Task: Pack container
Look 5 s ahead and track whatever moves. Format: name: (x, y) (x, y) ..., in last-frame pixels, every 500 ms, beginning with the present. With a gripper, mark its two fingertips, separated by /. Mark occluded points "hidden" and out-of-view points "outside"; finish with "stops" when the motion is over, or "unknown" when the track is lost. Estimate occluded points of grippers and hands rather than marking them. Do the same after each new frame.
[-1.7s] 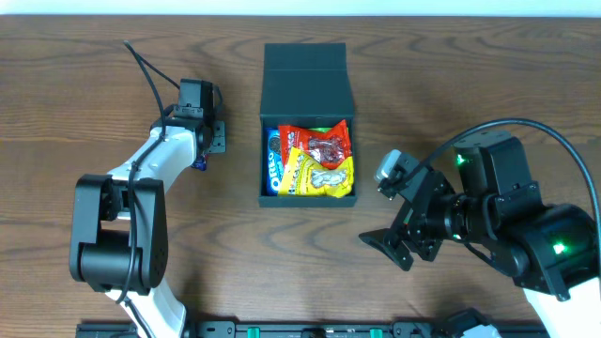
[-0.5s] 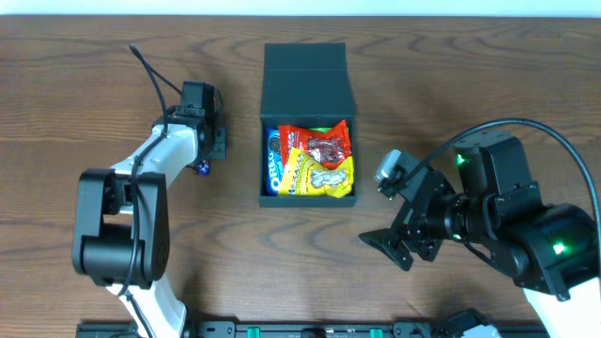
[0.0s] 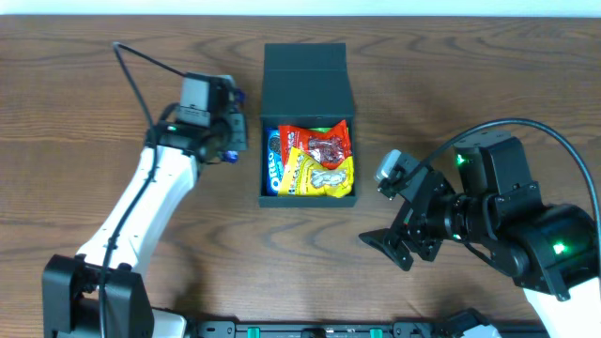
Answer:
blue Dairy Milk chocolate bar: (234, 127) (267, 145) (278, 159) stops
left gripper: (224, 129)/(241, 131) (257, 145)/(274, 149) (260, 147)/(281, 154) (210, 139)/(239, 141) (168, 135)/(198, 131) (170, 137)/(200, 136) (172, 138)/(198, 139) (173, 140)/(195, 141) (174, 142)/(194, 143) (175, 145)/(193, 146) (195, 125)/(216, 127)

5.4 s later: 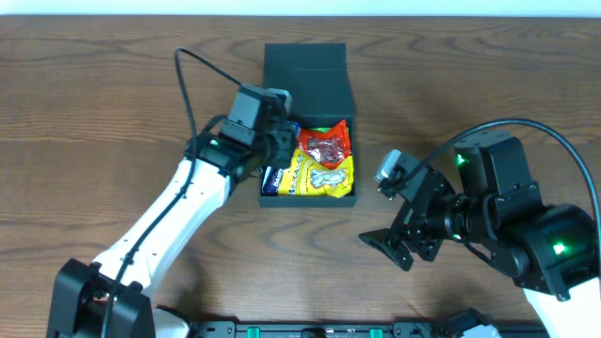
small blue pack with barcode: (288, 137) hidden hidden (295, 162) stops
left gripper: (272, 144)/(292, 151) (283, 161)/(304, 166) (264, 168)/(284, 175) (246, 174)/(266, 181) (244, 176)/(264, 183) (230, 156)/(242, 160) (223, 134)/(232, 136) (232, 103)/(239, 104) (252, 97)/(256, 99) (259, 93)/(261, 95) (262, 87)/(263, 91)
right gripper: (359, 236)/(393, 192) (359, 236)/(393, 192) (358, 235)/(393, 192) (358, 234)/(393, 192) (366, 198)/(377, 186) (374, 162)/(380, 155) (367, 131)/(371, 127) (360, 113)/(363, 109) (355, 110)/(356, 106) (354, 104)/(355, 101) (356, 98)/(357, 94)

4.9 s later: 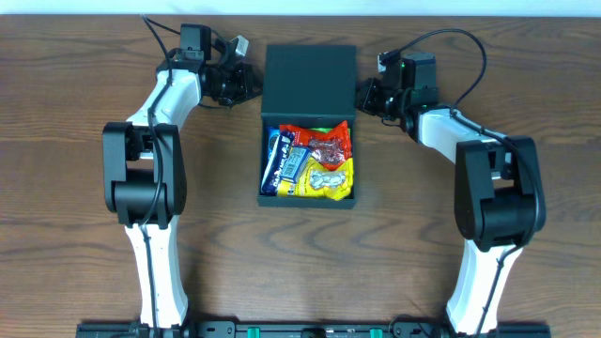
dark green box with hinged lid: (308, 127) (309, 120) (309, 134) (307, 162) stops
left gripper: (262, 87)/(263, 91) (261, 73)/(262, 77) (260, 75)/(261, 79) (258, 100)/(259, 103) (249, 111)/(250, 114) (237, 138)/(240, 144) (223, 186)/(230, 196) (197, 194)/(247, 233) (190, 194)/(242, 230) (160, 215)/(217, 232) (160, 213)/(215, 226)
right gripper: (355, 99)/(356, 95) (359, 96)/(360, 92) (352, 102)/(353, 99) (344, 116)/(345, 113) (363, 122)/(364, 119) (382, 147)/(388, 142) (403, 194)/(420, 184) (393, 215)/(439, 196) stops

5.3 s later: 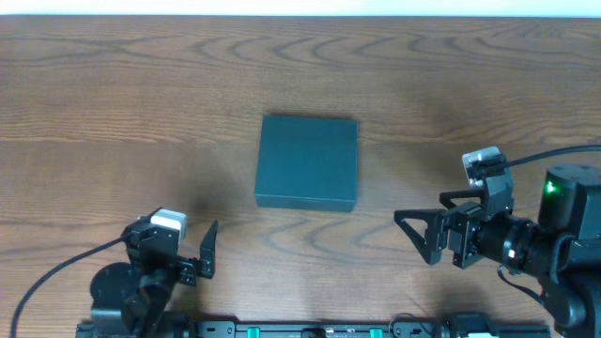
right gripper: (394, 214)/(439, 196) (394, 214)/(439, 196) (394, 214)/(439, 196) (395, 213)/(441, 196) (396, 212)/(443, 195) (408, 207)/(462, 192) (407, 214)/(460, 201) (400, 227)/(449, 214) (393, 238)/(439, 225) stops

